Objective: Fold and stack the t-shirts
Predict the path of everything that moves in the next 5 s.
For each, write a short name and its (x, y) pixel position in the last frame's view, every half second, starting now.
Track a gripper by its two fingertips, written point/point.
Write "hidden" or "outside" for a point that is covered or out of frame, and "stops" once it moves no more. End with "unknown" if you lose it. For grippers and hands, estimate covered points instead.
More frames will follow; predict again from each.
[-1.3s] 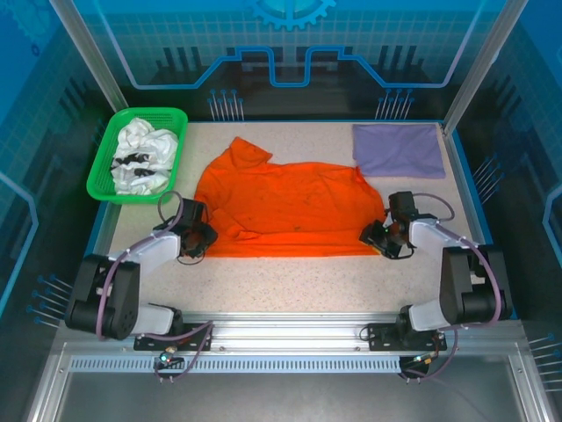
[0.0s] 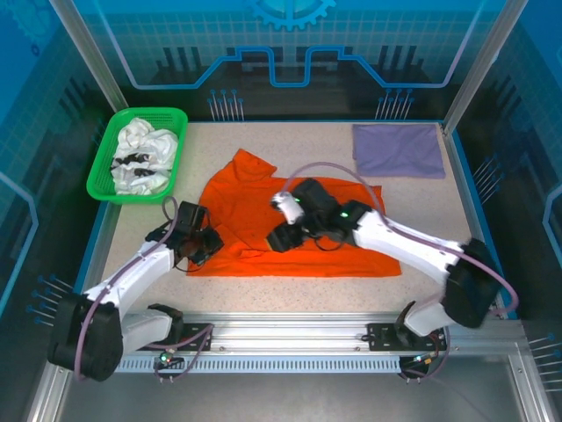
robot's left gripper: (217, 247)/(219, 246) (212, 255)/(213, 253) (212, 255)/(214, 253) (212, 255)/(213, 253) (211, 256)/(212, 254) (210, 256)/(211, 255) (209, 257)/(210, 255) (207, 257)/(210, 254) (234, 237)/(240, 235) (221, 265)/(227, 262) (210, 281)/(216, 278)
robot's right gripper: (270, 241)/(281, 232) (234, 255)/(243, 243) (237, 256)/(244, 247) (239, 254)/(244, 249) (243, 251)/(243, 251) (250, 235)/(250, 235) (262, 232)/(262, 232) (268, 228)/(279, 227) (315, 238)/(330, 242) (350, 266)/(367, 275) (349, 273)/(363, 279)

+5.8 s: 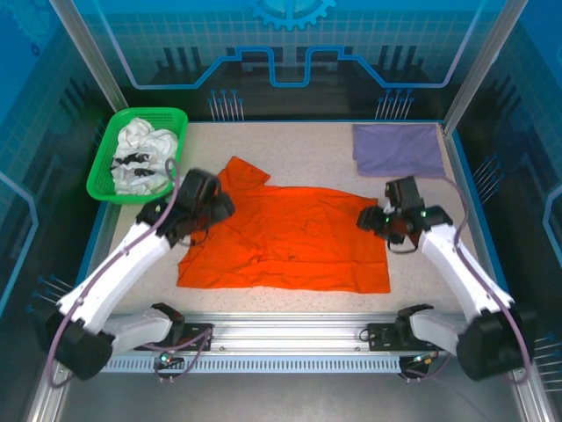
robot's left gripper: (208, 214)/(226, 206) (233, 145)/(252, 137) (230, 146)/(246, 143) (231, 153)/(244, 152) (231, 159)/(243, 158) (233, 158)/(234, 158) (234, 158)/(234, 158) (237, 159)/(237, 159) (236, 152)/(236, 152) (226, 163)/(227, 163) (213, 203)/(213, 203)
robot's right gripper: (362, 223)/(379, 230) (376, 191)/(386, 199) (374, 186)/(385, 194) (374, 185)/(384, 193) (373, 187)/(383, 194) (372, 191)/(382, 198) (372, 194)/(378, 199) (367, 194)/(368, 194) (367, 177)/(367, 177) (370, 197)/(370, 197) (373, 214)/(375, 214)

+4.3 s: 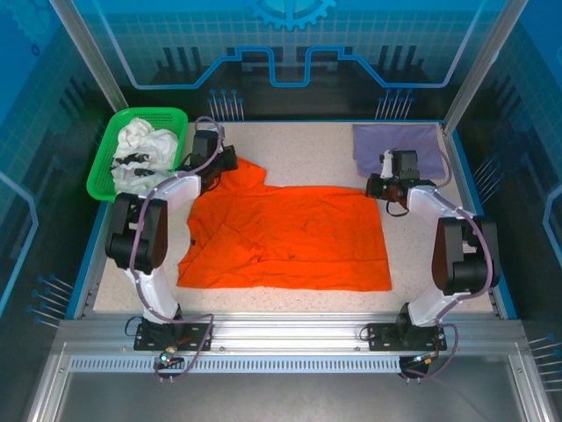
orange t-shirt: (281, 233) (282, 240) (284, 247) stops
robot's left gripper: (231, 154)/(231, 154) (219, 184)/(220, 183) (201, 233)/(201, 233) (191, 255)/(194, 252) (192, 258)/(206, 244) (202, 266)/(213, 253) (206, 256)/(208, 254) (206, 254)/(206, 254) stops
robot's right gripper: (369, 186)/(370, 186) (373, 210)/(374, 210) (374, 227)/(376, 228) (379, 241)/(390, 249) (365, 230)/(374, 235) (362, 236)/(372, 240) (361, 237)/(373, 241) (362, 238)/(372, 242) (366, 238)/(377, 242) (365, 244)/(374, 247) (368, 245)/(368, 245)

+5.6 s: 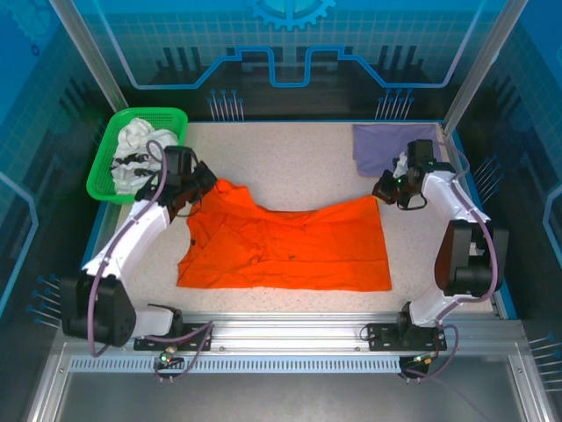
orange t-shirt: (283, 242) (282, 237) (281, 237) (283, 242) (284, 247) (284, 251) (290, 248) stops
robot's left gripper: (211, 179)/(211, 178) (224, 151)/(224, 151) (212, 175)/(212, 175) (197, 237)/(197, 237) (182, 255)/(190, 243) (221, 219)/(229, 214) (197, 217)/(207, 209) (193, 214)/(203, 206) (199, 205)/(215, 194) (199, 215)/(210, 208) (197, 212)/(198, 212)
robot's right gripper: (373, 196)/(374, 196) (373, 181)/(373, 181) (380, 201)/(380, 201) (388, 229)/(388, 230) (396, 239)/(402, 248) (359, 214)/(363, 216) (368, 217)/(373, 220) (371, 213)/(378, 220) (369, 209)/(377, 216) (369, 213)/(377, 220) (373, 216)/(381, 223)

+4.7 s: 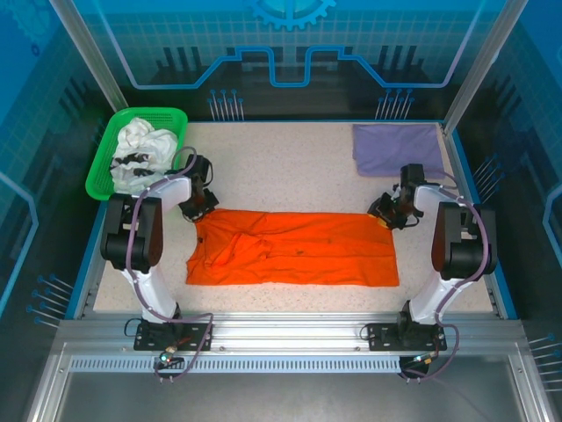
orange t-shirt: (292, 248) (292, 246) (292, 245) (292, 245) (292, 245) (292, 245) (292, 245) (292, 245) (292, 245) (297, 241) (303, 237)
robot's left gripper: (203, 215)/(206, 213) (194, 212)/(195, 212) (184, 198)/(204, 183) (215, 227)/(223, 221) (211, 231)/(219, 222) (212, 230)/(220, 220) (212, 230)/(219, 220) (211, 230)/(219, 219) (211, 212)/(220, 203) (225, 219)/(234, 214) (258, 179)/(267, 176)
robot's right gripper: (370, 215)/(378, 222) (375, 215)/(383, 222) (373, 198)/(386, 210) (255, 205)/(265, 205) (234, 223)/(244, 220) (235, 232)/(241, 230) (246, 238)/(246, 238) (254, 260)/(259, 256) (292, 225)/(301, 224) (351, 231)/(360, 237) (349, 247)/(360, 253)

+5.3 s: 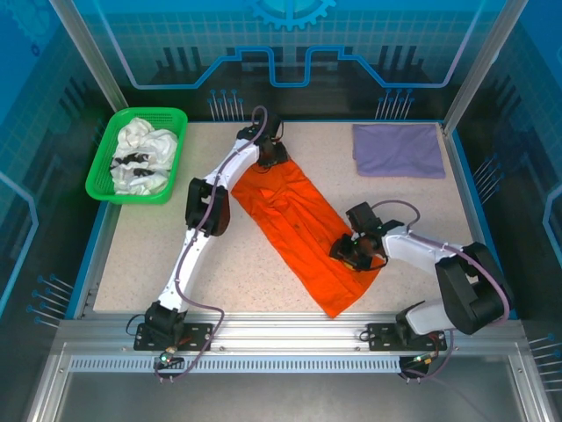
orange t-shirt: (306, 234) (301, 232) (296, 230) (297, 230) (294, 223) (291, 216) stops
robot's left gripper: (274, 164)/(283, 161) (301, 156)/(309, 152) (274, 136)/(286, 131) (256, 186)/(268, 182) (270, 170)/(281, 167) (255, 164)/(279, 157) (237, 193)/(253, 184) (237, 282)/(249, 277) (240, 291)/(249, 288) (242, 292)/(250, 288) (249, 293)/(258, 290)
robot's right gripper: (334, 258)/(345, 264) (299, 271)/(312, 279) (309, 268)/(326, 276) (305, 284)/(322, 287) (294, 286)/(310, 292) (285, 278)/(302, 284) (321, 269)/(338, 275) (333, 291)/(346, 295) (324, 290)/(337, 293) stops

